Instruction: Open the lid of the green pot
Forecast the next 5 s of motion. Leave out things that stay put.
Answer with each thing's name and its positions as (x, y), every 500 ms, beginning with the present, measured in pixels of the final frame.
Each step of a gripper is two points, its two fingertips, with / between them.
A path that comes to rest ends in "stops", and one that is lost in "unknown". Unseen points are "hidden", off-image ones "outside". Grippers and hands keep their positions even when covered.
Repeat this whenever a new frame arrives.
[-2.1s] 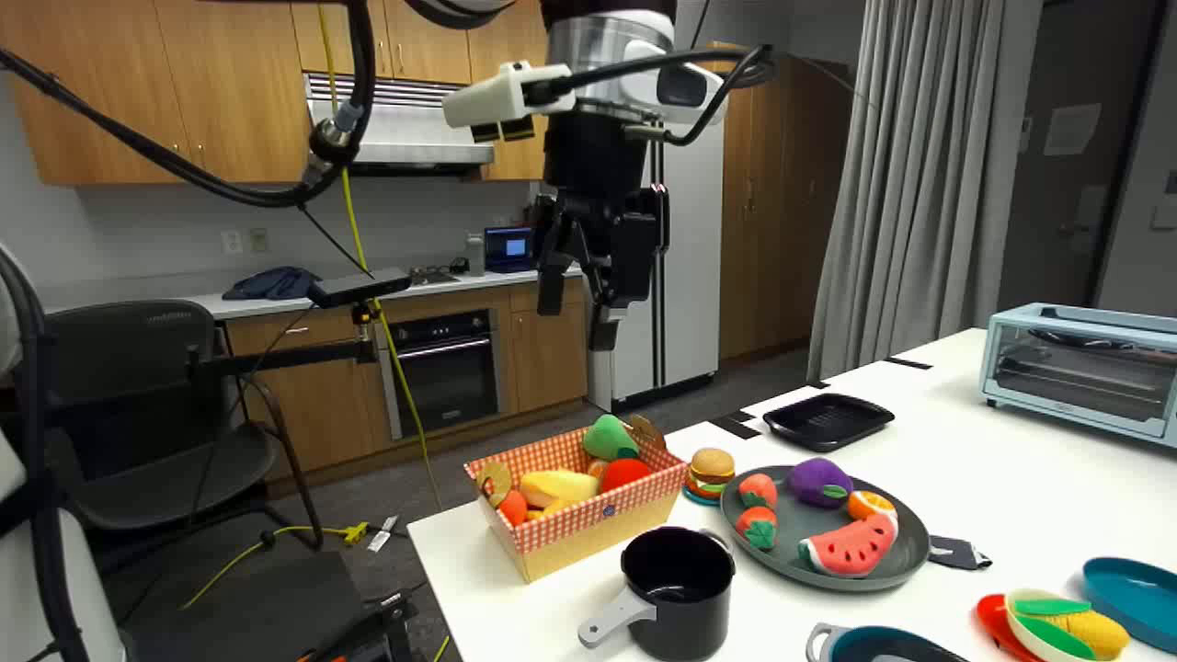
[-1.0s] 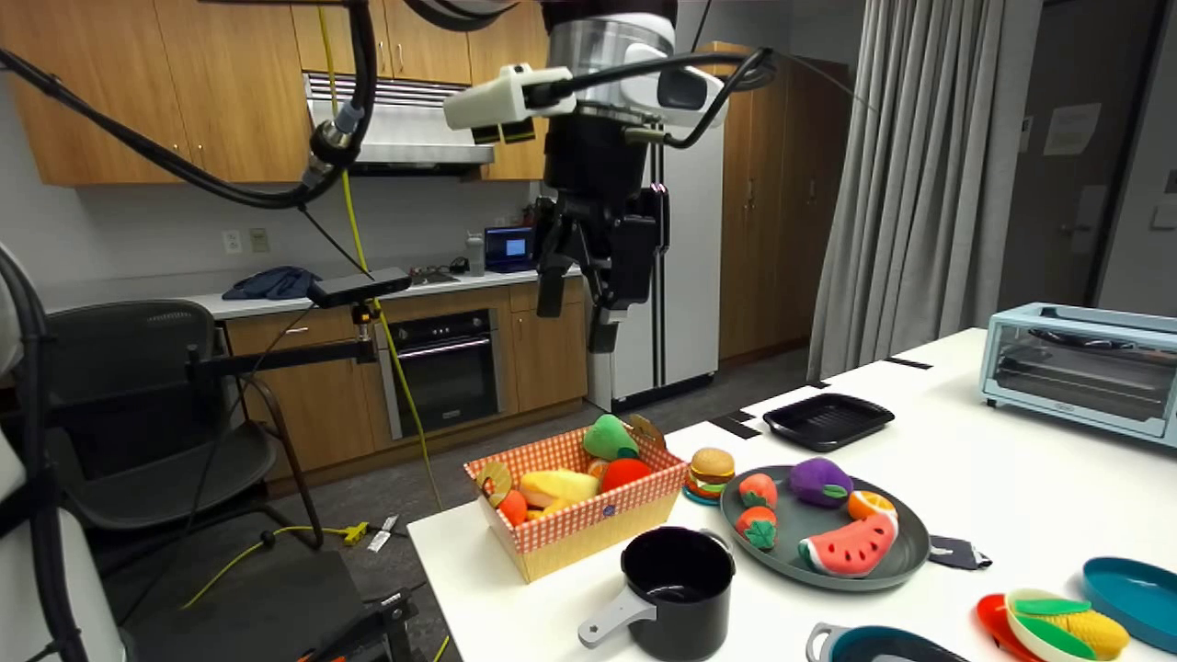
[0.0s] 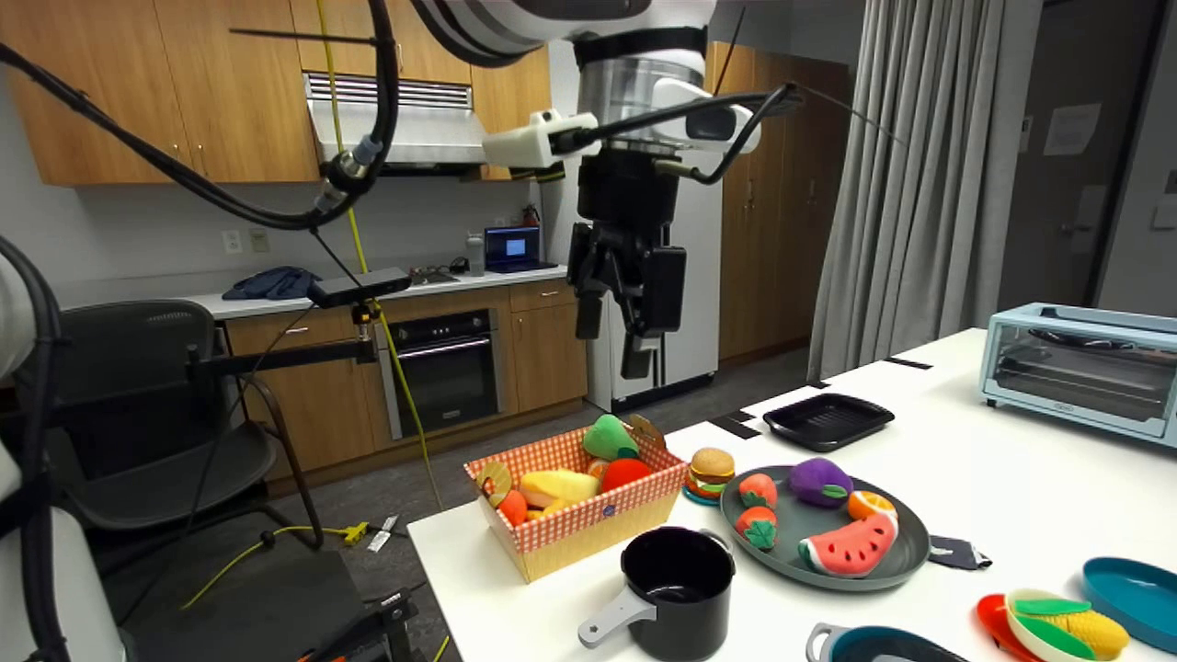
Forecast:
gripper: (634, 375)/(590, 340) (721, 400)/(683, 358) (819, 437)/(787, 385) (850, 470)/(842, 412) (870, 459)/(881, 399) (858, 463)/(873, 404) (837, 505)/(862, 449) (886, 562)/(916, 502) (895, 629)/(928, 567) (916, 656)/(933, 621) outside/(947, 612)

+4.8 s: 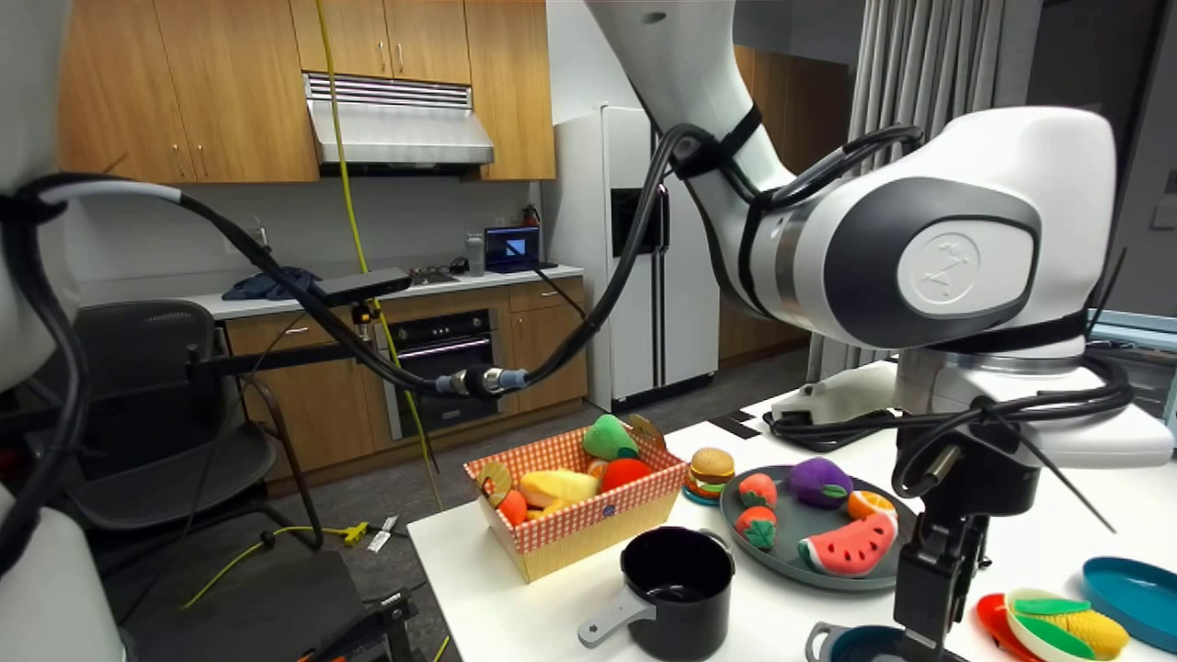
glass pot lid: (899, 658) (899, 658) (902, 660) (906, 660) (917, 656) (892, 637) (874, 606) (855, 579) (823, 553) (791, 528) (811, 629)
gripper: outside/(943, 616) outside/(945, 628) outside outside outside/(917, 655) (859, 626)/(861, 616) (833, 592)/(835, 584) (822, 553)/(822, 546) (755, 522)/(755, 516) (767, 507)/(764, 500) (782, 503)/(769, 480)

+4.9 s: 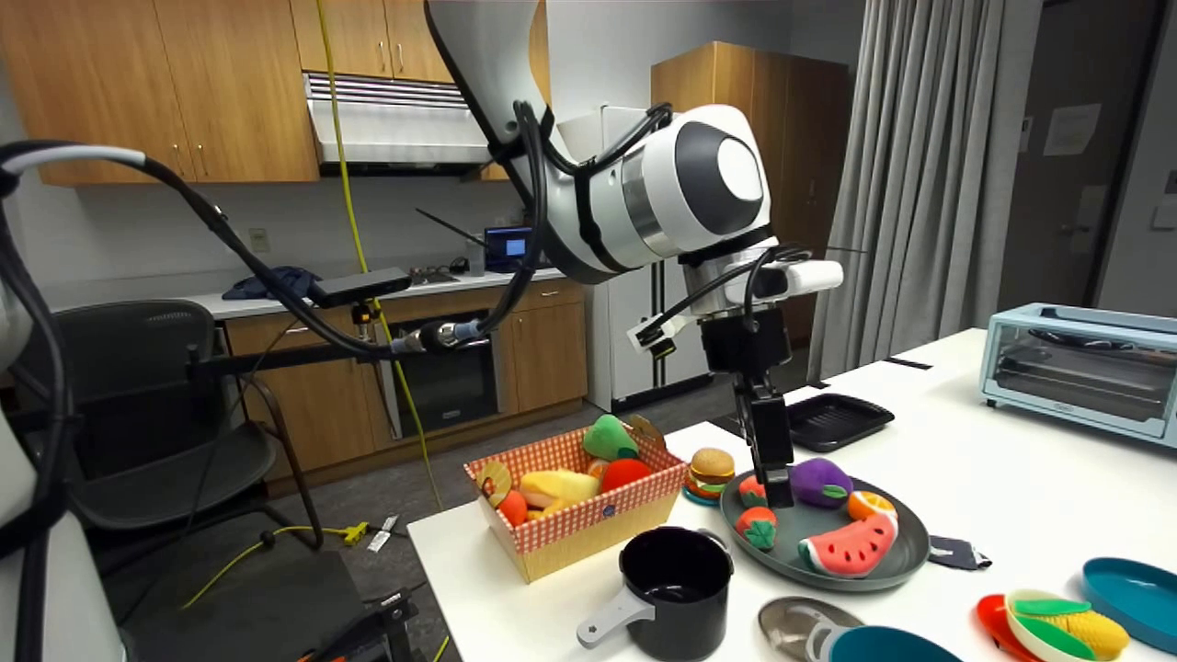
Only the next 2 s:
gripper: (781, 503)/(769, 482) (780, 507)/(762, 478) (759, 534)/(727, 505) (754, 556)/(701, 532) (751, 569)/(687, 546)

